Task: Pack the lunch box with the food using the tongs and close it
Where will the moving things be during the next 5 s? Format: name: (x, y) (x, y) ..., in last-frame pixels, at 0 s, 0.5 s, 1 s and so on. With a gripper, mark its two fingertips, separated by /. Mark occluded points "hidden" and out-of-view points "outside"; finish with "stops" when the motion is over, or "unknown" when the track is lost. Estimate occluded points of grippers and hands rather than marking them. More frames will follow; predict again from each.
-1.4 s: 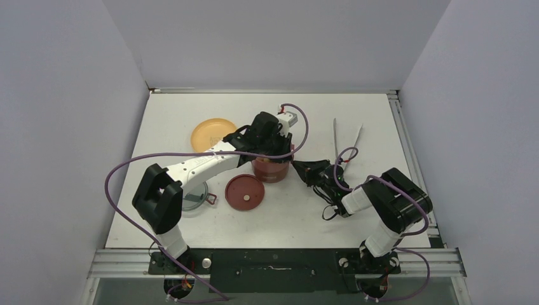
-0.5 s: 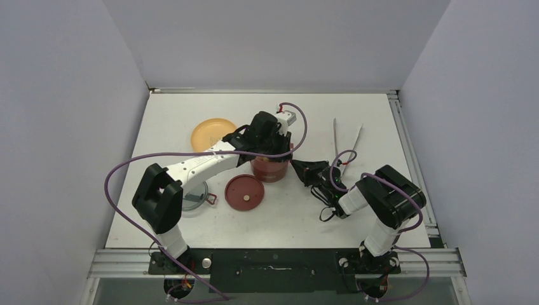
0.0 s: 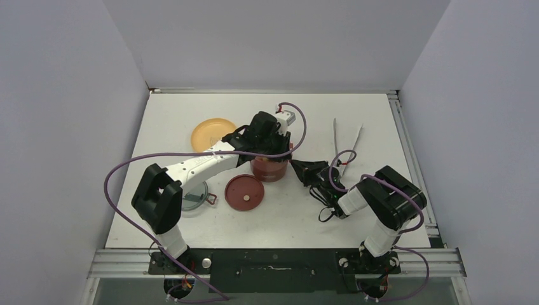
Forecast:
dark red round inner lid: (244, 192) (244, 192) (244, 192) (244, 192) (244, 192) (244, 192) (246, 193) (247, 192) (240, 179) (243, 158) (261, 148)
robot's left gripper: (288, 157)/(291, 158) (286, 156)/(289, 157) (279, 152)/(294, 159) (248, 140)/(267, 146) (213, 179)/(231, 177) (225, 191)/(235, 190) (227, 194)/(233, 193) (228, 192)/(230, 192) (216, 181)/(218, 181) (222, 148)/(223, 148) (241, 143)/(243, 143)
robot's right gripper: (291, 160)/(291, 162) (299, 158)/(300, 161) (326, 154)/(330, 161) (337, 148)/(345, 156) (338, 149)/(348, 155) (335, 156)/(344, 162) (335, 158)/(345, 164) (336, 158)/(345, 164) (337, 157)/(347, 164) (339, 153)/(348, 160) (340, 152)/(350, 159)

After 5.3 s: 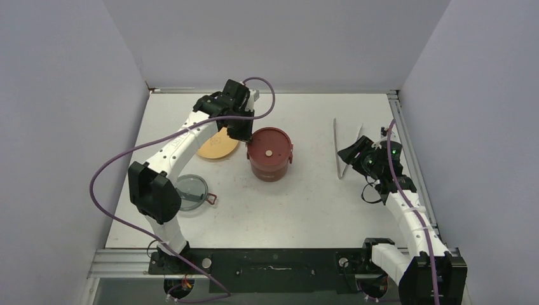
robot's right gripper: (340, 152)/(349, 159) (339, 154)/(349, 160) (338, 156)/(348, 163) (338, 156)/(348, 163) (338, 156)/(348, 163) (338, 157)/(348, 163) (338, 157)/(348, 164) (337, 158)/(347, 165) (337, 158)/(347, 165) (307, 150)/(322, 154) (285, 149)/(302, 150)

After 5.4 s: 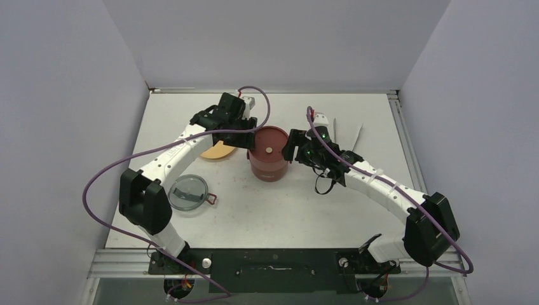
transparent grey lid with red latches: (188, 193) (188, 193) (188, 193) (188, 193) (188, 193) (188, 192) (188, 188) (188, 184) (198, 176) (218, 163) (229, 160)
robot's left gripper: (241, 145)/(253, 147) (242, 145)/(253, 146) (231, 138)/(250, 141) (204, 163)/(226, 162) (201, 187)/(220, 183) (204, 187)/(214, 184) (206, 186)/(208, 185) (205, 180)/(206, 179) (211, 166)/(212, 166) (228, 149)/(228, 149) (236, 145)/(236, 145)
robot's right gripper: (283, 151)/(301, 152) (283, 151)/(301, 152) (284, 145)/(305, 145) (303, 148)/(325, 151) (316, 156)/(337, 162) (315, 157)/(336, 162) (313, 158)/(334, 163) (313, 157)/(334, 162) (304, 155)/(324, 158) (270, 163)/(284, 153) (243, 176)/(253, 159)

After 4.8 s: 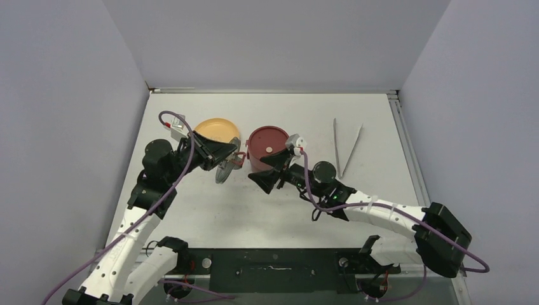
transparent grey lid with red latches: (227, 160) (232, 160) (231, 165) (239, 165) (249, 145) (258, 136) (265, 133) (271, 138) stops
robot's left gripper: (235, 146)/(235, 145) (237, 145)/(237, 144) (238, 148)/(238, 147) (227, 146)/(234, 138) (210, 139)/(227, 140) (222, 148)/(236, 152) (228, 150)/(242, 151) (230, 148)/(245, 148) stops
robot's right gripper: (249, 174)/(260, 158) (237, 176)/(247, 158) (235, 170)/(239, 163) (243, 172)/(247, 164) (255, 154)/(260, 146) (266, 141)/(272, 135) (267, 137)/(272, 130) (276, 139)/(280, 132) (275, 139)/(279, 132) (270, 142)/(276, 133) (268, 143)/(277, 129)

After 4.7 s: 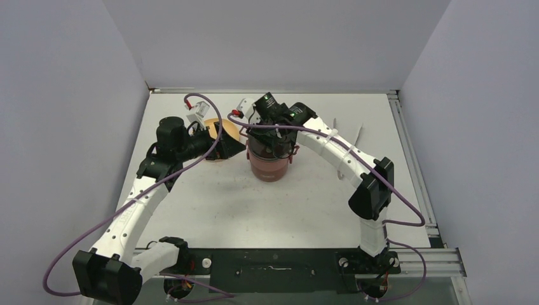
robot's left gripper: (229, 146)/(245, 146) (227, 145)/(243, 144) (220, 130)/(239, 129) (216, 128)/(235, 128) (216, 133)/(235, 132) (220, 133)/(237, 133) (224, 136)/(240, 134) (226, 139)/(240, 135) (225, 131)/(241, 128) (240, 128)/(259, 131) (238, 133)/(253, 135)
robot's right gripper: (267, 143)/(274, 132) (274, 138)/(287, 124) (297, 143)/(315, 129) (288, 159)/(304, 143) (290, 155)/(305, 141) (294, 150)/(310, 137) (295, 147)/(311, 134) (303, 139)/(321, 128) (306, 135)/(320, 133) (299, 138)/(310, 138) (298, 140)/(305, 141)

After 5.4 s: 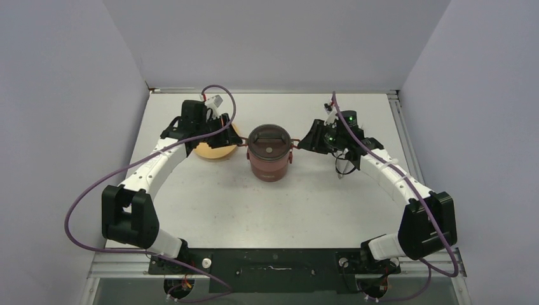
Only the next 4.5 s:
robot's left gripper: (233, 143)/(241, 141) (239, 142)/(242, 142) (239, 142)/(240, 141) (238, 140)/(239, 140) (239, 138)/(240, 137) (239, 137)/(241, 136) (239, 136)/(241, 135) (217, 127)/(233, 126) (232, 133)/(248, 135) (238, 130)/(253, 132)
robot's right gripper: (298, 145)/(304, 146) (299, 141)/(305, 143) (299, 141)/(306, 143) (299, 141)/(306, 142) (300, 142)/(307, 143) (300, 144)/(307, 146) (300, 145)/(307, 147) (302, 153)/(310, 153) (296, 155)/(306, 154) (294, 156)/(304, 156)

